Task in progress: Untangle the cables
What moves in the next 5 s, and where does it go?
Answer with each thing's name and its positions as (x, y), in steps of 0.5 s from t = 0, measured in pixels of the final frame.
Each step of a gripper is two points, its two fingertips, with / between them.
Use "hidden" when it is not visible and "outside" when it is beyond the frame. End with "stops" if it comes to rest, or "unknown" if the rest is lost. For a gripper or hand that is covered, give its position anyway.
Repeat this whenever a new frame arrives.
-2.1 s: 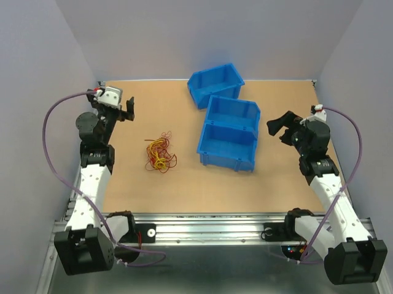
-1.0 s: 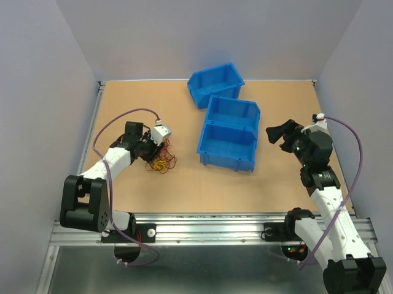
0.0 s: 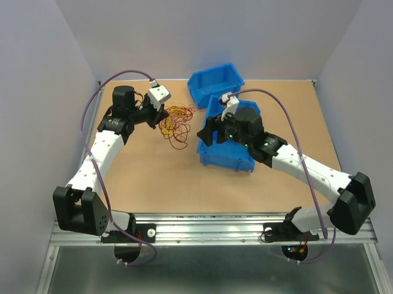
yellow cable: (172, 119) (172, 133) (168, 135) (169, 137) (175, 140) (186, 136) (184, 139) (183, 132) (180, 124) (173, 125) (154, 116)
thick dark red cable: (176, 127) (175, 143) (171, 146) (174, 150) (177, 154) (184, 150) (183, 154) (180, 147) (175, 139) (178, 143) (165, 135)
thin red wire tangle: (181, 119) (180, 138) (177, 138) (179, 142) (183, 146) (191, 143) (190, 147) (188, 139) (184, 129) (183, 133) (176, 128)
thin orange wire: (178, 121) (177, 137) (175, 138) (176, 142) (181, 145) (189, 142) (188, 145) (186, 138) (182, 128) (180, 131) (170, 126)
robot's left gripper: (169, 114)/(169, 114) (173, 132)/(173, 132) (161, 125)/(161, 125) (168, 133)/(168, 133) (167, 134)/(168, 136) (147, 117)/(163, 136) (165, 128)/(173, 147) (177, 140)/(177, 140) (171, 125)/(171, 125) (175, 136)/(175, 136) (121, 90)/(121, 90)
robot's right gripper: (197, 133)/(212, 126) (185, 128)/(197, 121) (196, 122)/(204, 118) (181, 138)/(195, 128) (189, 133)/(189, 133) (199, 132)/(199, 132) (195, 136)/(195, 136) (194, 137)/(194, 137) (179, 153)/(193, 142) (180, 145)/(181, 144) (188, 139)/(188, 139)

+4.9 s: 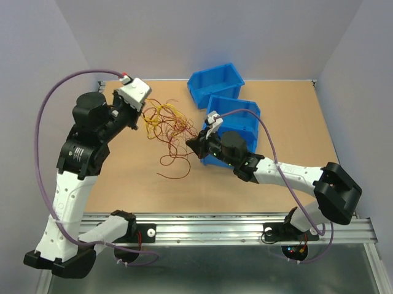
yellow cable: (161, 116) (123, 113) (146, 127) (135, 133) (131, 134) (145, 140) (150, 145) (151, 141) (157, 136) (168, 132) (177, 132)
thick dark red cable: (169, 137) (149, 131) (158, 133) (145, 140) (133, 142) (144, 149) (149, 156) (150, 155) (154, 158) (157, 167) (158, 171)
thin red wire tangle: (178, 129) (166, 127) (174, 132) (154, 141) (141, 141) (155, 153) (166, 165) (166, 166) (168, 165) (172, 167) (174, 168)
thin orange wire: (173, 126) (157, 125) (166, 132) (148, 140) (138, 141) (153, 152) (162, 164) (163, 164) (165, 164) (169, 166) (171, 167)
robot's left gripper: (145, 102)/(145, 102) (64, 82)/(64, 82) (58, 84)/(58, 84) (41, 89)/(41, 89) (112, 91)/(112, 91) (139, 107)/(139, 107) (145, 116)/(145, 116) (146, 113)/(146, 113) (147, 106)/(157, 118) (158, 120)/(166, 139) (184, 131)/(188, 148)
robot's right gripper: (187, 140)/(187, 140) (198, 135)/(198, 135) (199, 134)/(199, 134) (175, 154)/(188, 145) (167, 163)/(181, 148) (168, 160)/(179, 144) (158, 143)/(168, 130) (156, 139)/(158, 135) (165, 121)/(165, 121) (178, 107)/(178, 107) (179, 105)/(179, 105)

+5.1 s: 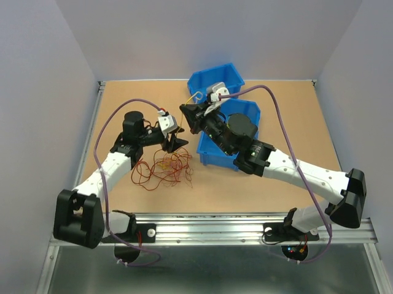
yellow cable: (179, 132) (186, 96) (198, 54) (295, 44) (310, 59) (306, 78) (314, 88) (312, 92) (303, 111) (282, 130) (272, 132)
thick dark red cable: (158, 171) (160, 165) (161, 153) (149, 146) stops
thin red wire tangle: (174, 168) (176, 161) (175, 146) (159, 134) stops
thin orange wire: (171, 167) (172, 158) (170, 143) (154, 132) (151, 131) stops
robot's left gripper: (184, 130)/(188, 141) (184, 134)/(186, 137) (171, 122)/(172, 123) (148, 121)/(152, 122) (142, 124)/(149, 125) (137, 113)/(147, 117) (136, 113)/(147, 117) (137, 113)/(147, 117) (157, 112)/(168, 120) (192, 104)/(199, 123) (217, 112)/(220, 128)
robot's right gripper: (179, 105)/(179, 105) (194, 36)/(194, 36) outside outside outside (283, 3)/(283, 3) outside (265, 34)/(265, 34) (266, 37)/(266, 37) (214, 69)/(214, 69) (212, 71)/(212, 71)

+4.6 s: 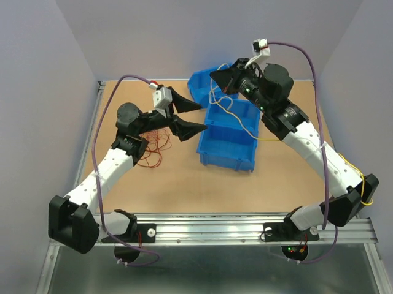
yellow cable: (278, 135) (270, 132) (275, 132) (279, 133) (284, 133) (234, 99) (222, 91) (223, 92) (226, 91) (229, 96) (231, 105)
robot's left gripper: (201, 106)/(206, 125) (216, 111)/(219, 126) (216, 97)/(219, 109) (215, 83)/(219, 94) (219, 79)/(219, 79) (187, 77)/(195, 81) (189, 83)/(189, 83) (205, 75)/(205, 75) (225, 63)/(225, 63) (236, 74)/(236, 74) (242, 81)/(242, 81)
robot's right gripper: (213, 71)/(213, 71) (212, 71)/(212, 71) (212, 69)/(212, 69) (210, 70)/(210, 70) (213, 74)/(213, 74) (239, 65)/(239, 65) (242, 65)/(242, 65) (244, 72)/(244, 72) (257, 71)/(257, 71) (257, 77)/(257, 77) (256, 94)/(256, 94)

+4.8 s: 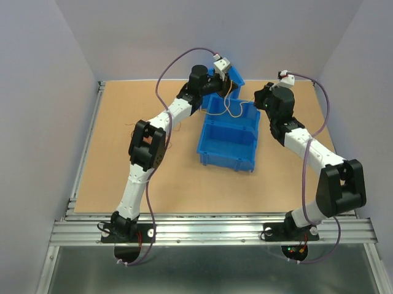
yellow cable: (228, 107) (235, 102) (238, 101) (228, 113) (230, 116) (233, 118) stops
robot's left gripper: (238, 86)/(238, 86) (250, 73)/(250, 73) (243, 78)/(243, 78) (224, 100)/(224, 100) (215, 98)/(219, 102) (207, 90)/(215, 98) (169, 91)/(188, 104) (145, 110)/(164, 120) (132, 119)/(150, 126) (144, 122)/(144, 122) (137, 114)/(151, 120)
robot's right gripper: (256, 91)/(256, 91) (260, 92)/(260, 92) (256, 93)/(256, 93) (239, 103)/(239, 103) (242, 107)/(242, 107) (238, 105)/(238, 105) (230, 101)/(242, 104) (218, 125)/(233, 124) (199, 107)/(216, 102) (203, 100)/(218, 95) (208, 111)/(223, 105)

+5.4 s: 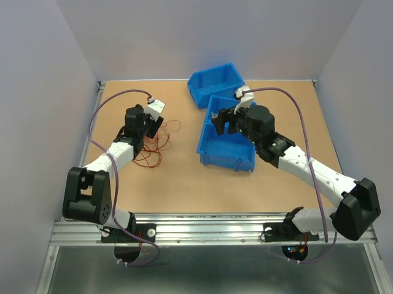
thick dark red cable: (148, 146) (149, 146) (157, 143) (158, 151) (160, 154) (160, 153) (155, 159) stops
thin red wire tangle: (157, 134) (158, 134) (169, 132) (174, 144) (174, 147) (170, 142) (173, 156) stops
thin orange wire: (150, 131) (153, 131) (161, 130) (166, 140) (165, 136) (152, 105) (118, 48) (151, 104) (171, 118) (171, 117) (176, 122)
robot's left gripper: (140, 118)/(153, 125) (146, 128)/(146, 128) (154, 117)/(154, 117) (162, 124)/(162, 124) (169, 132)/(169, 132) (152, 61)/(152, 61) (111, 27)/(111, 27) (148, 73)/(148, 73) (170, 107)/(170, 107) (171, 105)/(171, 105) (173, 108)/(173, 108)
robot's right gripper: (212, 118)/(228, 112) (217, 118)/(230, 113) (192, 132)/(199, 124) (181, 134)/(183, 123) (170, 142)/(172, 131) (164, 138)/(165, 135) (163, 144)/(165, 131) (163, 144)/(166, 128) (164, 143)/(167, 127) (160, 139)/(160, 134) (173, 127)/(173, 127)

